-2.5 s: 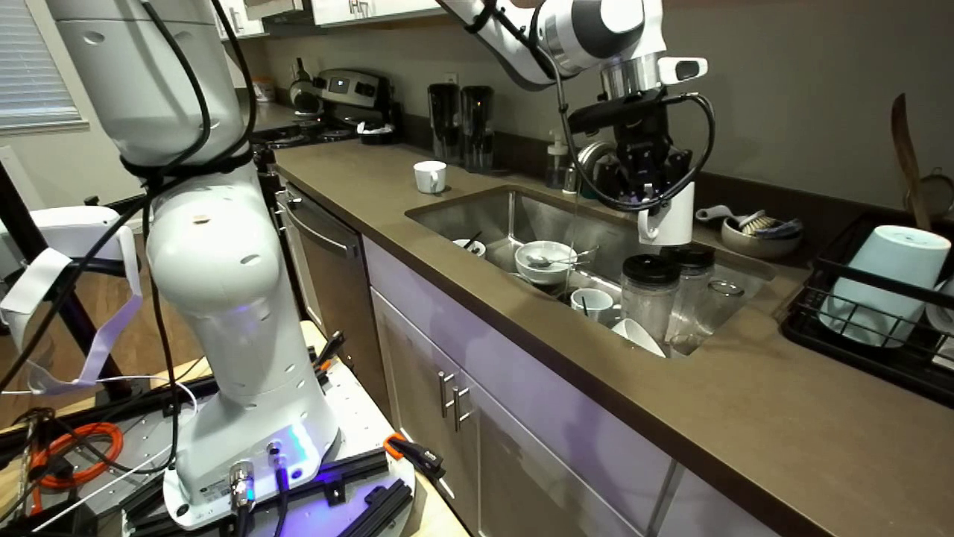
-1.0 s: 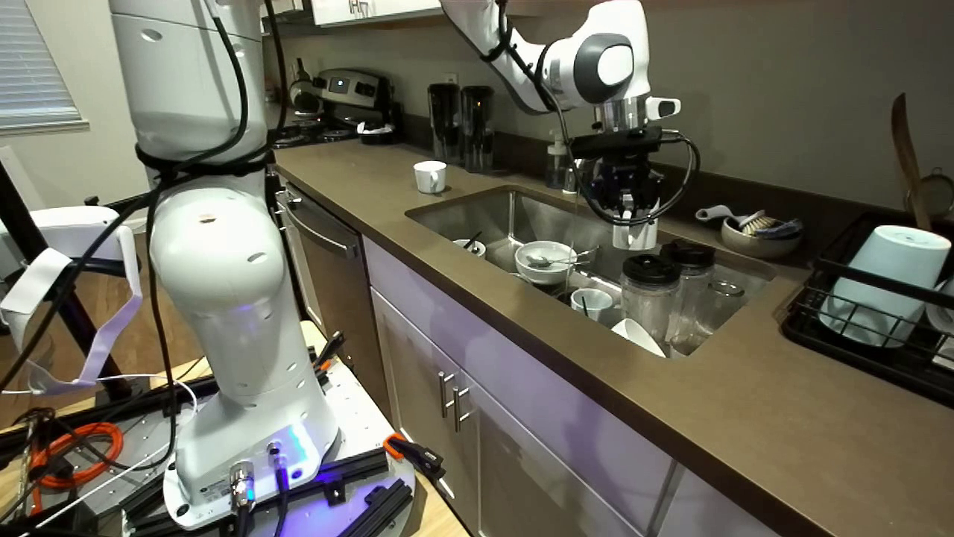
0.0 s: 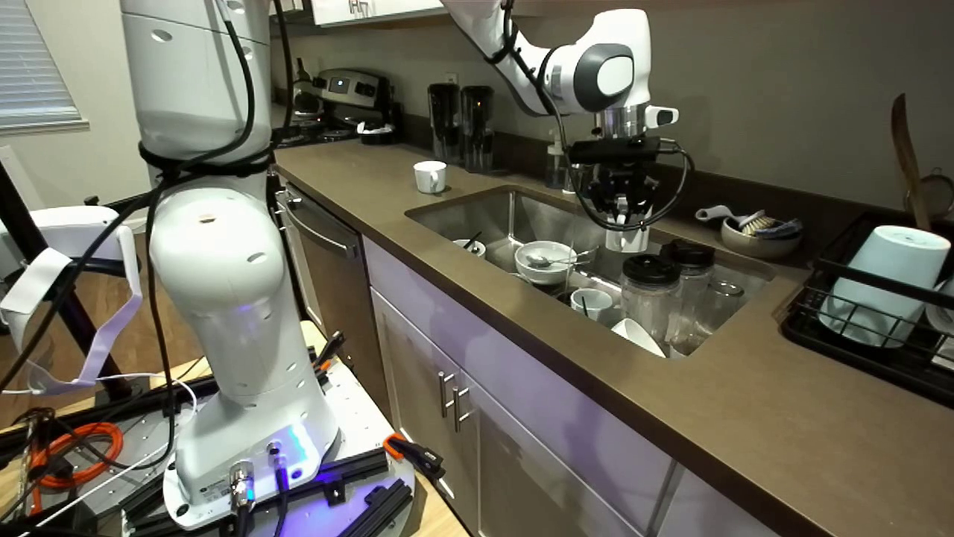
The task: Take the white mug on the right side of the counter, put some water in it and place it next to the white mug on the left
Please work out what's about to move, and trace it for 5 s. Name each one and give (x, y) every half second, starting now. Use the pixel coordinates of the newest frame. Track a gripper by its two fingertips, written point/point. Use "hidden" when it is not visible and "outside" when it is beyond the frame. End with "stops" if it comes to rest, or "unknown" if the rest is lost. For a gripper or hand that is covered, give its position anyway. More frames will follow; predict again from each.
tall white mug: (628, 224) (595, 230) (583, 237) stops
gripper: (626, 230)/(621, 230) (595, 236)/(591, 235) (583, 243)/(579, 242) (582, 243)/(578, 243) (582, 243)/(578, 243) (582, 243)/(578, 243) (582, 243)/(578, 243) (581, 247)/(577, 247) (579, 250)/(575, 249) (573, 249)/(569, 249) (573, 241)/(569, 240)

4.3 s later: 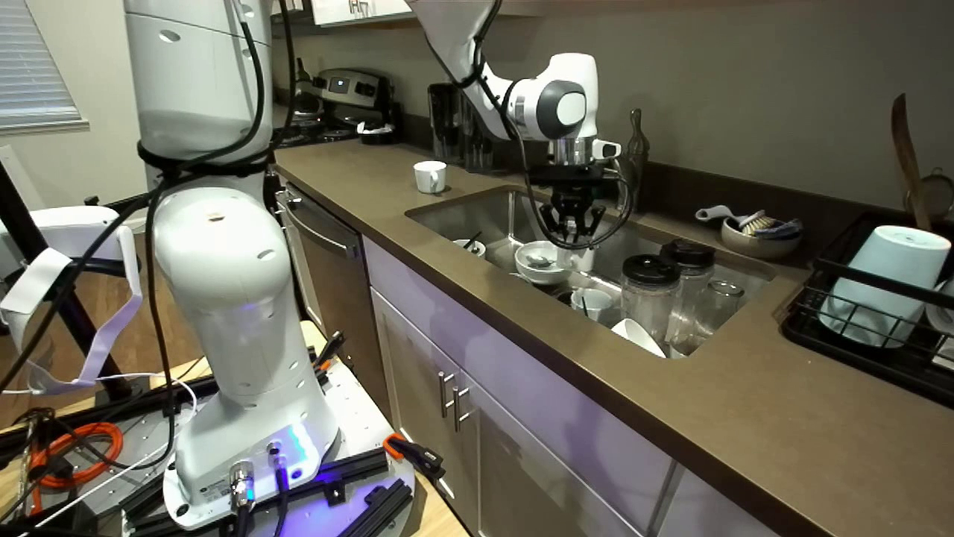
tall white mug: (575, 246) (574, 239) (580, 234) (587, 229) (586, 230) (586, 230) (586, 230) (580, 234) (574, 238) (569, 241) (567, 242)
gripper: (575, 250)/(570, 250) (572, 245)/(568, 244) (579, 233)/(575, 233) (586, 231)/(582, 231) (584, 236)/(580, 236) (584, 236)/(580, 236) (584, 236)/(580, 236) (582, 240)/(578, 240) (572, 245)/(567, 244) stops

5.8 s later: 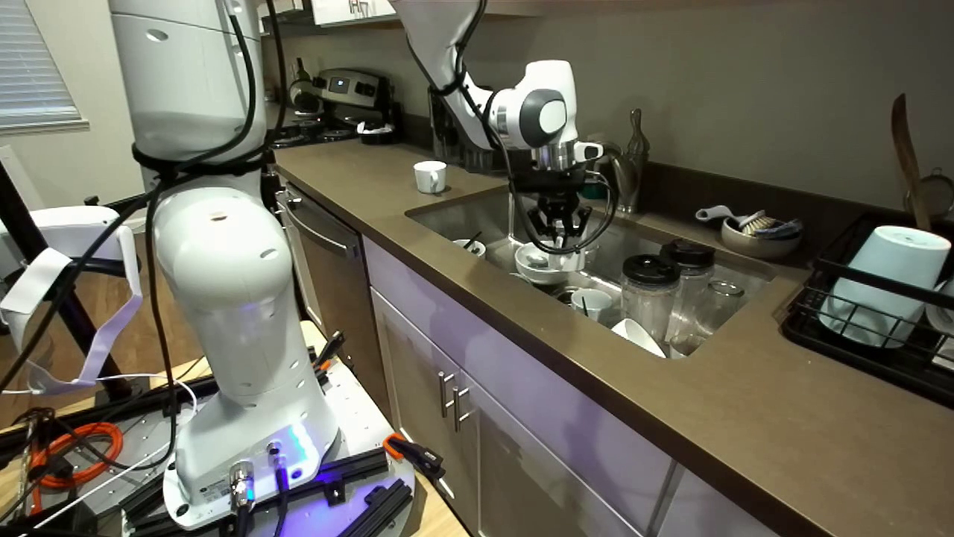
tall white mug: (565, 245) (559, 240) (562, 238) (555, 232) (547, 226) (524, 221) (521, 218) (517, 216) (513, 216) (495, 200) (480, 175)
gripper: (564, 251)/(560, 251) (559, 246)/(555, 246) (561, 242)/(557, 242) (561, 237)/(557, 237) (548, 229)/(544, 230) (525, 224)/(522, 224) (517, 220)/(513, 221) (517, 220)/(513, 220) (515, 223)/(511, 223) (499, 201)/(495, 202) (484, 174)/(481, 175)

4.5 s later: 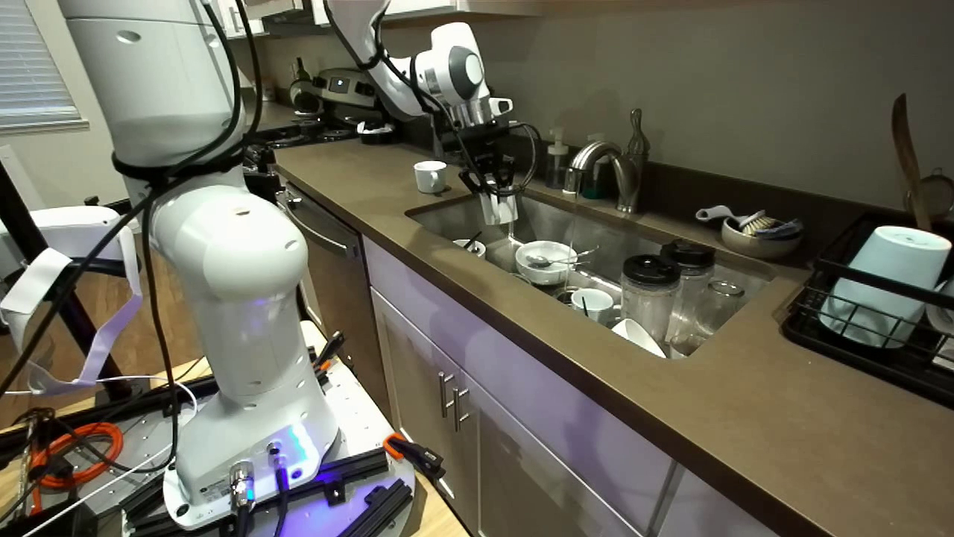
tall white mug: (496, 201) (481, 176) (474, 163) (470, 154) (471, 152) (471, 152) (471, 152) (470, 154) (468, 156) stops
gripper: (500, 204)/(496, 205) (485, 175)/(482, 176) (479, 162)/(476, 163) (478, 157)/(474, 159) (482, 155)/(478, 156) (482, 155)/(478, 157) stops

